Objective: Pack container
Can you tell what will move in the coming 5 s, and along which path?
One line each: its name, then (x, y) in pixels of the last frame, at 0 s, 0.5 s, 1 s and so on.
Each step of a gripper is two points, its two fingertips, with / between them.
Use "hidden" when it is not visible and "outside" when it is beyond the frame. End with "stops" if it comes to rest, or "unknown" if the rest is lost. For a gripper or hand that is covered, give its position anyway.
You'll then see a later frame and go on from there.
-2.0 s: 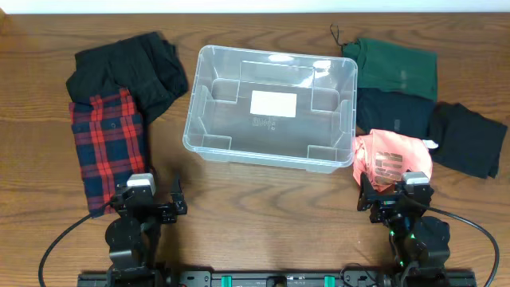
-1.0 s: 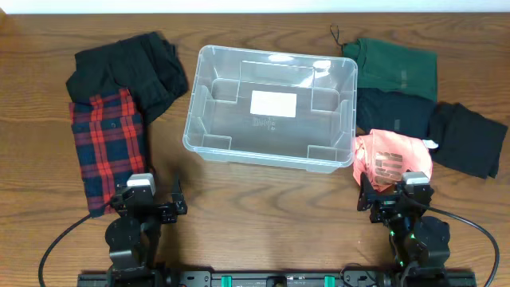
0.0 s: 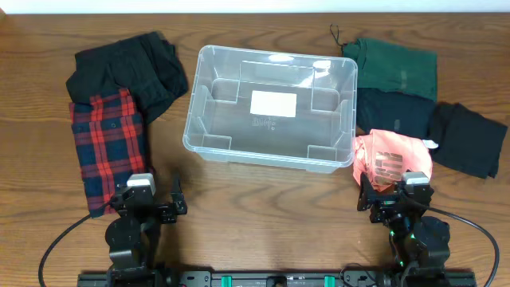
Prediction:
red and navy plaid shirt: (111, 153) (111, 153) (111, 153) (111, 153) (111, 153) (111, 153) (111, 153) (111, 153) (112, 152) (120, 150) (119, 122)
robot's left gripper: (136, 178)/(177, 175) (135, 177)/(177, 174) (140, 179)/(180, 176) (141, 179)/(181, 174) (118, 135)/(162, 123) (52, 152)/(85, 123) (51, 169)/(74, 143) (70, 168)/(89, 145) (88, 158)/(101, 143) (106, 152)/(107, 151) (103, 116)/(104, 116)

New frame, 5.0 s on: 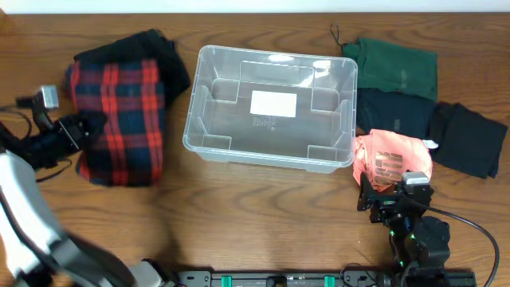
red and navy plaid shirt: (119, 122) (207, 86) (280, 76) (301, 103) (303, 111) (299, 114) stops
large black folded pants: (127, 84) (127, 84) (127, 84) (127, 84) (127, 84) (127, 84) (127, 84) (127, 84) (127, 84) (135, 77) (131, 79)
robot's left gripper: (103, 116)/(104, 116) (187, 89)/(189, 90) (267, 66)/(269, 65) (290, 98)/(292, 97) (288, 110)/(295, 106) (260, 98)/(280, 90) (107, 87)/(127, 61) (73, 139)/(82, 111) (97, 128)/(104, 104) (118, 111)/(119, 109) (106, 80)/(106, 79)

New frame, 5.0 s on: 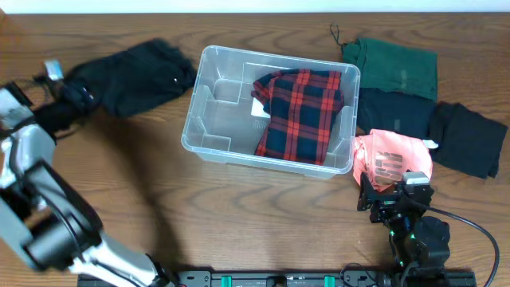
large black folded pants: (131, 79) (223, 89) (296, 98) (300, 100) (303, 103) (309, 89) (315, 67) (309, 80) (298, 100) (284, 108) (270, 116)
robot's left gripper: (106, 80)/(106, 79) (150, 35)/(151, 36) (287, 90)/(286, 91) (292, 67)/(292, 68) (298, 82)/(298, 83) (297, 69)/(297, 70) (303, 36)/(304, 37) (298, 78)/(298, 79) (274, 68)/(274, 68) (242, 59)/(242, 58) (229, 111)/(230, 111)

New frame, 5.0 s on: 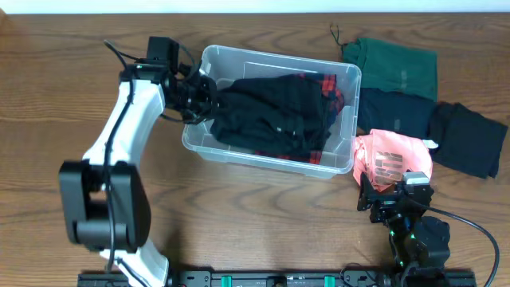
red and navy plaid shirt: (300, 116) (294, 119) (294, 119) (294, 119) (293, 119) (292, 119) (285, 120) (278, 120) (278, 119) (279, 115) (278, 110)
large black folded pants: (270, 116) (251, 121) (251, 121) (254, 122) (252, 122) (250, 122) (241, 122) (232, 122) (232, 121) (234, 119) (235, 116)
clear plastic bin: (272, 112) (265, 113) (265, 113) (265, 113) (264, 114) (264, 114) (255, 114) (246, 113) (247, 113) (249, 109) (249, 106)
robot's left gripper: (229, 111)/(230, 111) (167, 132)/(206, 128) (189, 116)/(222, 117) (210, 137)/(224, 138) (202, 135)/(223, 137) (169, 112)/(203, 112) (162, 117)/(178, 117) (155, 130)/(169, 129) (155, 140)/(167, 137) (162, 141)/(170, 139) (163, 144)/(174, 140)

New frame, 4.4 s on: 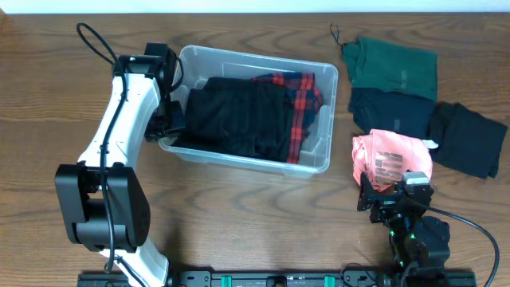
red and navy plaid shirt: (280, 116) (278, 111) (276, 107) stops
robot's left gripper: (160, 140)/(169, 137) (164, 145)/(172, 142) (147, 136)/(177, 128) (69, 110)/(122, 93) (53, 116)/(108, 99) stops
robot's right gripper: (362, 174)/(405, 172) (362, 174)/(405, 172) (362, 174)/(405, 172) (362, 174)/(405, 172) (363, 170)/(406, 169) (368, 140)/(412, 140) (379, 84)/(414, 98) (501, 120)/outside (502, 151)/(508, 181) (492, 149)/(498, 171) (482, 154)/(483, 156)

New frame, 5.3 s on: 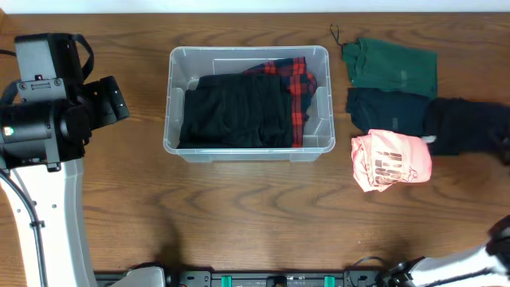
small black folded garment: (468, 128) (347, 88) (226, 48) (217, 95) stops
green folded garment with drawstring: (391, 68) (391, 68) (391, 68) (391, 68) (391, 68) (391, 68) (391, 68) (391, 67) (388, 66) (403, 56) (367, 45)
robot's right gripper: (498, 123)/(498, 125) (409, 31)/(410, 31) (237, 58)/(238, 57) (234, 96)/(235, 96) (283, 60)/(300, 61) (427, 58)/(444, 73) (434, 88)/(445, 103) (437, 84)/(446, 101) (422, 83)/(426, 89) (433, 53)/(433, 53) (388, 1)/(388, 1)

